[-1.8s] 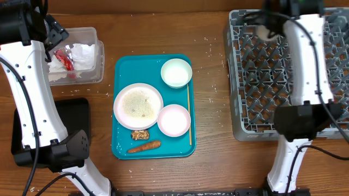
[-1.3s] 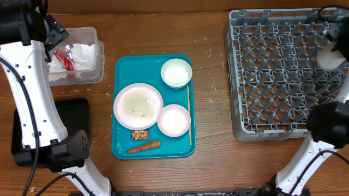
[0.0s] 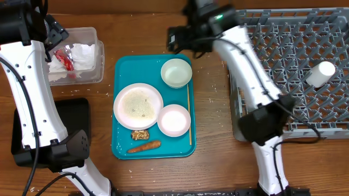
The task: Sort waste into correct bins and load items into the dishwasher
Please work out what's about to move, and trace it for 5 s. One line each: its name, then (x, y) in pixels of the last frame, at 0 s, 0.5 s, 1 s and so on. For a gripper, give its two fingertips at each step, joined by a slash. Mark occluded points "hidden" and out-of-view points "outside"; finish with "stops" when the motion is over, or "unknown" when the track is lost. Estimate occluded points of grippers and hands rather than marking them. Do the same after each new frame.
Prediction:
white bowl: (176, 73) (176, 73) (176, 73) (182, 51) (266, 15) (257, 32) (252, 43) (252, 45) (253, 45) (253, 46) (253, 49)
robot's right gripper: (166, 50)/(191, 49) (155, 81)/(172, 77) (164, 83)/(167, 82) (168, 49)/(169, 49) (261, 3)/(261, 3) (248, 31)/(248, 31) (261, 29)/(262, 32) (278, 41)/(279, 43) (274, 22)/(282, 28) (228, 40)/(247, 41) (236, 48)/(244, 48)

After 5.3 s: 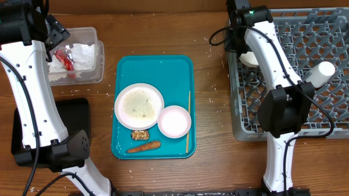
white bowl: (253, 52) (256, 29) (253, 26) (253, 35) (261, 41) (273, 45) (277, 51) (281, 56) (283, 59) stops
robot's right gripper: (239, 49)/(240, 49) (259, 8)/(259, 8) (245, 19)/(245, 19) (253, 23)/(253, 23) (262, 27)/(263, 28) (277, 30)/(278, 31) (300, 34)/(302, 41) (328, 18)/(334, 28) (284, 51)/(284, 51) (287, 58)/(287, 58) (300, 61)/(300, 61)

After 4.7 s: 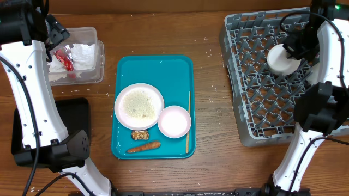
pink bowl: (174, 121) (174, 121) (174, 121) (174, 121) (174, 121) (174, 121) (174, 121) (175, 120) (192, 84) (235, 69) (266, 68)
robot's right gripper: (290, 57)/(290, 57) (303, 57)/(303, 57) (243, 42)/(248, 44) (150, 98)/(178, 91) (147, 126)/(169, 119) (155, 127)/(164, 125) (155, 124)/(161, 122) (160, 125)/(160, 125) (168, 84)/(168, 84) (263, 41)/(263, 41) (275, 57)/(275, 57)

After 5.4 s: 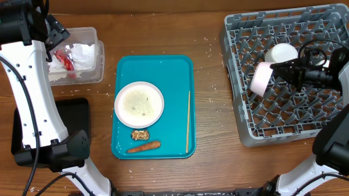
pink bowl: (262, 79) (274, 84) (277, 92) (279, 98) stops
robot's right gripper: (270, 67)/(270, 67) (287, 76)/(287, 79) (330, 73)/(333, 78) (306, 74)/(306, 74) (285, 92)/(285, 92) (284, 90)/(284, 90) (284, 91)/(284, 91) (289, 98)/(289, 98) (296, 82)/(296, 82) (248, 64)/(273, 71) (277, 63)/(311, 68)

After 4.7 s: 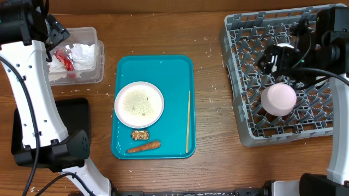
robot's left gripper: (25, 59)/(54, 37) (27, 58)/(56, 37) (90, 51)/(113, 30) (146, 77)/(175, 72) (156, 89)/(177, 85) (161, 94)/(177, 90) (158, 99)/(172, 96) (158, 103)/(170, 101) (157, 105)/(169, 102) (158, 105)/(169, 103) (158, 108)/(168, 106)
robot's right gripper: (260, 65)/(289, 71) (282, 66)/(317, 72) stops

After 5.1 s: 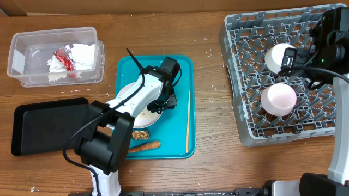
pale pink plate: (139, 105) (139, 111) (134, 105) (129, 95) (107, 92) (80, 99) (65, 103) (63, 102) (63, 103) (59, 103) (56, 103)
white rice: (139, 103) (139, 110) (135, 108) (130, 99) (108, 98) (82, 108) (67, 116) (65, 120) (66, 125) stops
robot's left gripper: (158, 109)/(168, 107) (163, 107)/(163, 107) (157, 96)/(157, 96) (153, 90)/(153, 90) (131, 83)/(131, 83) (94, 83)/(94, 82) (76, 78)/(76, 78) (65, 80)/(65, 80) (57, 81)/(57, 81) (52, 80)/(52, 79) (42, 83)/(42, 83)

